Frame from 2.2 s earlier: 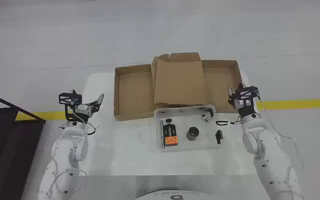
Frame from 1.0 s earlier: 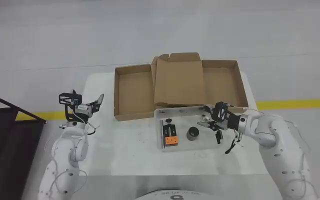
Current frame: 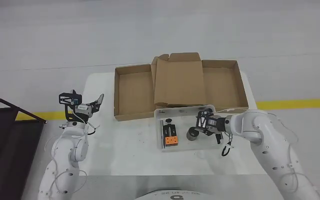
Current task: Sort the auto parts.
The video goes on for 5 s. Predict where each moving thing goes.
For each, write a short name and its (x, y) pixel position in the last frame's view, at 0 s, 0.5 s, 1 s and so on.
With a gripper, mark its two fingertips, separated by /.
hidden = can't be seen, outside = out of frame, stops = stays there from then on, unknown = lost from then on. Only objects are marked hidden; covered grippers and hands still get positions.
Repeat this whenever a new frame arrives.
dark metal cylinder: (193, 133) (193, 133) (193, 133) (192, 129) (192, 124) (198, 112) (208, 97) (215, 87) (219, 82) (220, 82) (222, 82)
robot's right gripper: (194, 131)/(197, 117) (192, 132)/(194, 118) (191, 133)/(192, 123) (193, 125)/(193, 124) (190, 121)/(190, 120) (195, 120)/(195, 118) (202, 105)/(202, 104) (215, 81)/(216, 80) (222, 79)/(223, 79) (223, 78)/(230, 77) (222, 80)/(227, 75)

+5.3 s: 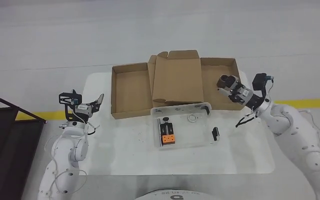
silver metal ring: (192, 118) (192, 118) (192, 118) (192, 118) (192, 118) (192, 118) (191, 119) (191, 120) (191, 121) (191, 122) (200, 106)
robot's right gripper: (218, 90)/(227, 77) (200, 119)/(208, 93) (193, 129)/(196, 109) (191, 124)/(195, 108) (190, 124)/(194, 110) (190, 130)/(192, 114) (191, 129)/(194, 112) (189, 123)/(192, 111) (188, 122)/(190, 114) (189, 118)/(189, 117) (199, 101)/(199, 101)

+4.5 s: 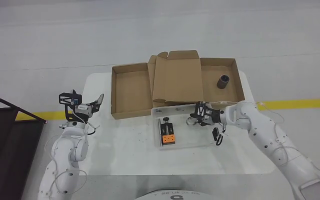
silver metal ring: (191, 122) (200, 106) (225, 82) (212, 87) (206, 88) stops
robot's left gripper: (71, 91)/(104, 95) (71, 91)/(104, 95) (71, 91)/(104, 95) (71, 91)/(104, 95) (71, 91)/(104, 95) (71, 91)/(104, 95) (111, 85)/(138, 107) (145, 97)/(161, 126) (168, 107)/(175, 138) (171, 115)/(174, 145) (170, 119)/(170, 148)
robot's right gripper: (189, 118)/(189, 117) (199, 101)/(199, 101) (226, 78)/(226, 78) (223, 76)/(223, 76) (221, 76)/(224, 72) (220, 97)/(225, 78) stops

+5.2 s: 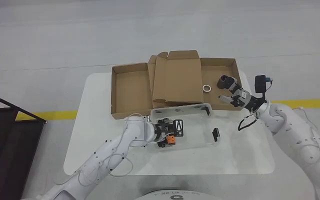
black and orange clamp: (169, 133) (169, 131) (169, 129) (161, 115) (154, 101) (141, 95) (139, 96) (141, 95) stops
silver metal rod: hidden (161, 134) (161, 134) (164, 133) (166, 131) (172, 131) (179, 130) (178, 130) (174, 130) stops
robot's left gripper: (169, 118)/(170, 147) (172, 117)/(173, 144) (174, 126)/(174, 141) (178, 128)/(178, 134) (168, 111)/(169, 116) (143, 98)/(145, 103) (142, 92)/(146, 104) (140, 82)/(154, 109) (150, 90)/(162, 118) (177, 105)/(183, 136) (179, 113)/(185, 141)

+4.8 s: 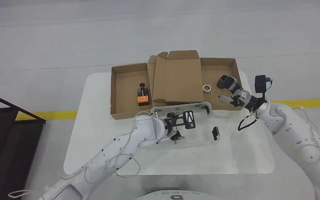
silver metal rod: (174, 130) (175, 130) (175, 130) (176, 130) (176, 130) (177, 131) (178, 128) (177, 129) (177, 128) (174, 125) (168, 117)
robot's left gripper: (178, 109)/(184, 139) (177, 113)/(187, 140) (174, 110)/(188, 134) (169, 116)/(185, 138) (169, 119)/(186, 139) (173, 122)/(185, 136) (179, 127)/(180, 129) (177, 127)/(178, 128) (174, 121)/(180, 134) (175, 123)/(179, 132) (179, 125)/(179, 126)

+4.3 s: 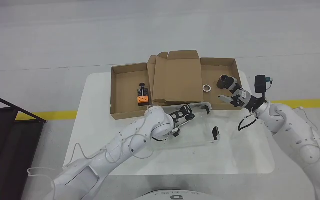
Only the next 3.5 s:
silver metal rod: (177, 128) (171, 120) (164, 113) (153, 100) (130, 89) (131, 87) (133, 91) (134, 94)
robot's left gripper: (174, 122)/(180, 133) (177, 127)/(177, 127) (181, 122)/(181, 123) (153, 101)/(153, 101) (131, 88)/(131, 88) (131, 86)/(132, 86) (128, 90)/(137, 91) (121, 77)/(141, 83)

